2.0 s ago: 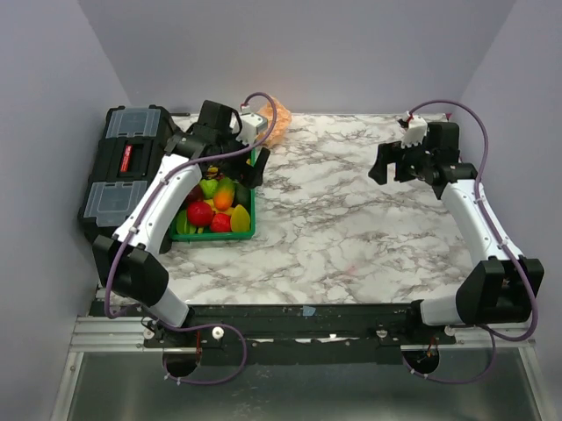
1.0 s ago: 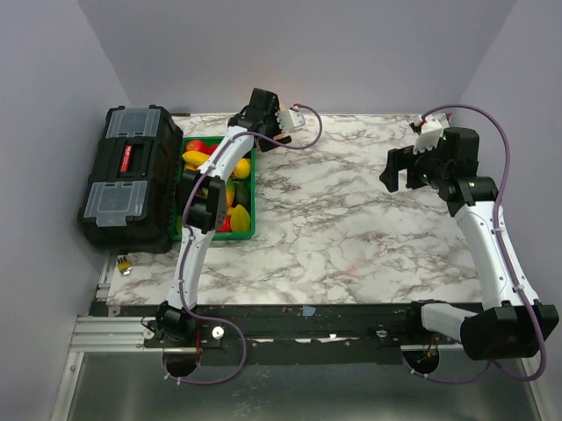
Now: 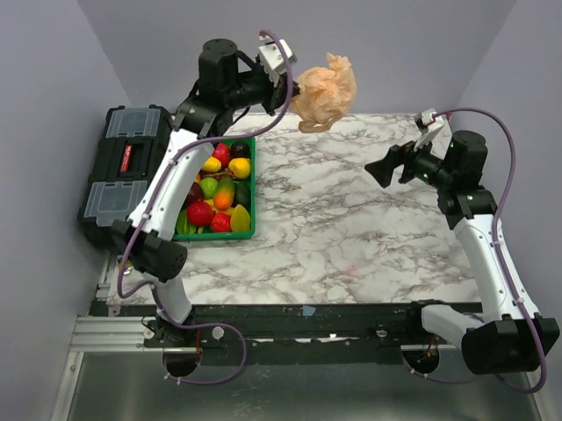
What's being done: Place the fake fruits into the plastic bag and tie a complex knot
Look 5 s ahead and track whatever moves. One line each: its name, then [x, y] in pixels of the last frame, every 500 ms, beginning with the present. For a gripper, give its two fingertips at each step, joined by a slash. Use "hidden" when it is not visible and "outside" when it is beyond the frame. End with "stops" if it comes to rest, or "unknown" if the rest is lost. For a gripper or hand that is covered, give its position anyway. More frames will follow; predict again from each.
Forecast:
peach plastic bag with banana print: [324, 94] [334, 146] [346, 132] [356, 160] [352, 186] [333, 179] [324, 168] [327, 174] [327, 180] [326, 187] [328, 189]
robot's left gripper: [300, 89]/[301, 90] [323, 144]/[323, 144] [277, 121]/[278, 121] [279, 147]/[285, 183] [317, 127]/[322, 159] [323, 156]/[323, 156] [300, 130]/[301, 130] [323, 146]/[324, 147] [282, 132]/[290, 152] [304, 157]/[303, 178] [304, 163]/[304, 163]
robot's right gripper: [365, 165]/[390, 153] [337, 154]/[346, 142] [390, 146]/[390, 146] [392, 148]/[392, 148] [374, 167]/[374, 167] [372, 166]/[372, 166] [366, 163]/[386, 130] [321, 175]/[330, 144] [334, 179]/[334, 179] [330, 186]/[330, 186] [333, 189]/[333, 189]

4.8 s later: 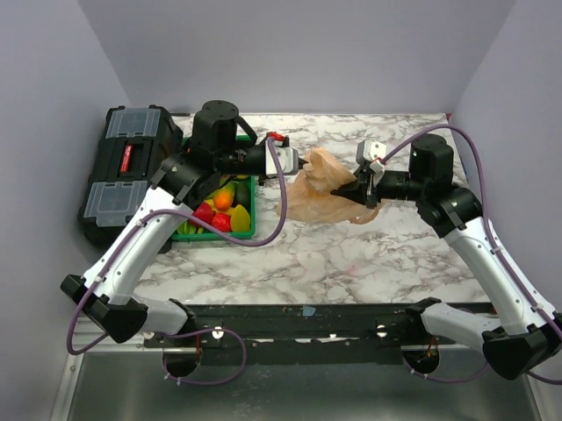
peach plastic bag with banana print: [325, 191] [332, 184] [329, 178] [330, 171] [336, 168] [336, 176] [323, 192] [321, 202] [323, 207] stops
robot's left gripper: [309, 164]/[309, 166] [276, 149]/[276, 149] [278, 134]/[286, 172] [311, 163]/[314, 181] [269, 138]/[269, 138] [279, 145]/[279, 146] [280, 172]/[280, 173] [284, 203]/[284, 204] [286, 208]/[286, 208] stops
robot's right gripper: [330, 190]/[330, 190] [346, 185]/[346, 185] [345, 183]/[345, 183] [341, 171]/[341, 171] [373, 170]/[374, 168] [365, 170]/[382, 145] [363, 187]/[384, 170] [361, 195]/[379, 176] [349, 188]/[357, 172] [349, 184]/[365, 159] [347, 179]/[348, 178]

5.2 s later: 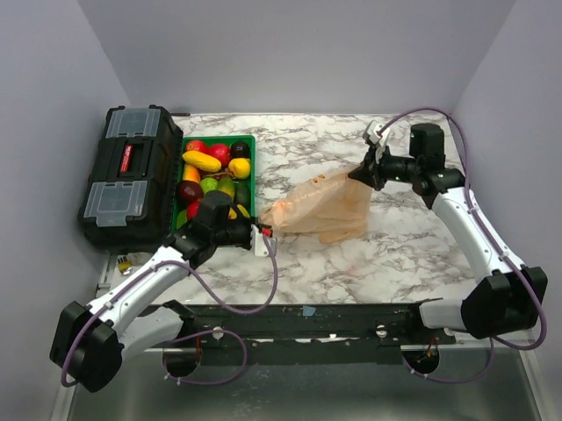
peach plastic bag with banana print: [328, 206] [317, 203] [316, 209] [318, 209] [320, 200] [321, 185] [325, 186] [329, 190] [320, 186] [312, 180] [321, 156]
robot's left gripper: [271, 227]/[271, 228] [262, 197]/[268, 222] [272, 207]/[285, 222] [285, 226]/[289, 228] [267, 171]/[267, 171] [287, 186]/[287, 186] [303, 176]/[303, 177] [272, 145]/[285, 173] [246, 146]/[259, 175] [225, 150]/[225, 150] [242, 124]/[242, 124]
robot's right gripper: [349, 173]/[349, 173] [353, 178]/[354, 178] [354, 180]/[354, 180] [356, 183]/[356, 183] [396, 166]/[396, 165] [383, 184]/[397, 156] [307, 195]/[313, 169] [315, 183]/[315, 182] [317, 186]/[317, 185] [340, 165]/[340, 165] [381, 122]/[381, 122]

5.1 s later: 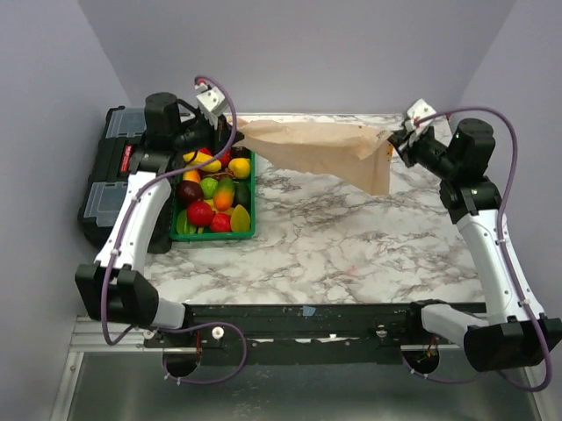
peach plastic bag with banana print: [323, 152] [312, 210] [312, 229] [312, 229] [310, 232] [308, 237] [316, 232] [310, 239] [307, 248] [311, 237] [314, 228]
robot's left gripper: [243, 133]/[244, 134] [254, 241]/[254, 254] [254, 200]/[257, 235] [272, 172]/[280, 197] [280, 190]/[282, 201] [281, 197]/[281, 198] [279, 196]/[279, 196] [281, 193]/[281, 193] [287, 197]/[287, 197] [291, 185]/[291, 186] [273, 176]/[273, 176]
robot's right gripper: [383, 136]/[385, 134] [379, 224]/[389, 195] [359, 187]/[374, 170] [350, 185]/[369, 180] [356, 198]/[374, 201] [349, 200]/[356, 205] [376, 183]/[376, 183] [380, 191]/[392, 196] [369, 206]/[381, 206] [358, 225]/[361, 223] [403, 193]/[403, 193]

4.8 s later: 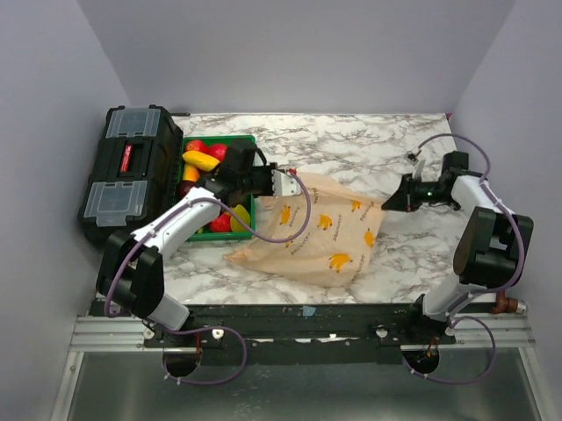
peach plastic bag with banana print: [315, 232] [313, 223] [317, 217] [315, 223] [307, 219] [299, 222] [291, 225] [290, 217] [297, 210] [301, 202] [325, 193]
robot's left gripper: [280, 179]/[280, 179] [285, 171]/[285, 171] [305, 176]/[305, 176] [306, 182]/[307, 183] [235, 157]/[251, 187] [265, 170]/[276, 206] [298, 162]/[300, 168] [279, 145]/[280, 145] [277, 139]/[277, 139] [274, 135]/[274, 135] [261, 138]/[263, 139]
robot's right gripper: [383, 207]/[383, 207] [401, 157]/[418, 150] [327, 189]/[339, 160] [317, 177]/[319, 172] [320, 178]/[320, 178] [314, 179]/[314, 179] [310, 181]/[310, 181] [315, 151]/[328, 132] [293, 181]/[313, 161] [299, 188]/[305, 184] [341, 175]/[341, 175]

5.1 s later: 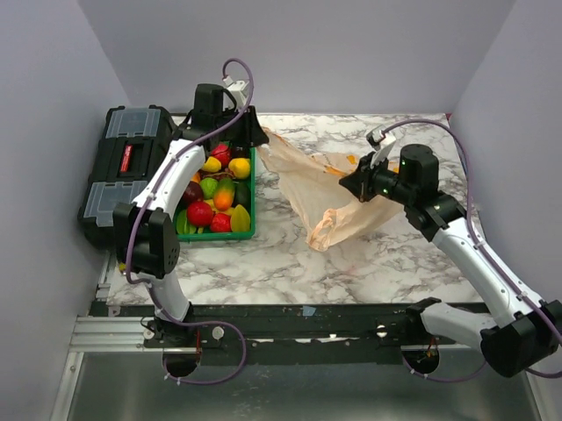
peach plastic bag with banana print: [331, 191] [329, 211] [331, 206] [335, 197] [336, 198] [336, 197] [332, 197] [331, 199] [330, 201] stops
red fake pomegranate: [200, 213] [200, 213] [200, 213] [200, 213] [199, 215] [199, 218] [234, 200] [289, 191] [310, 188] [331, 186] [333, 187]
robot's left gripper: [262, 138]/[268, 139] [246, 141]/[265, 150] [198, 185]/[219, 198] [178, 201]/[202, 211] [189, 202]/[212, 213] [193, 211]/[210, 217] [216, 184]/[232, 194] [295, 190]/[305, 206] [309, 175]/[324, 200] [265, 162]/[287, 190] [212, 192]/[234, 201]

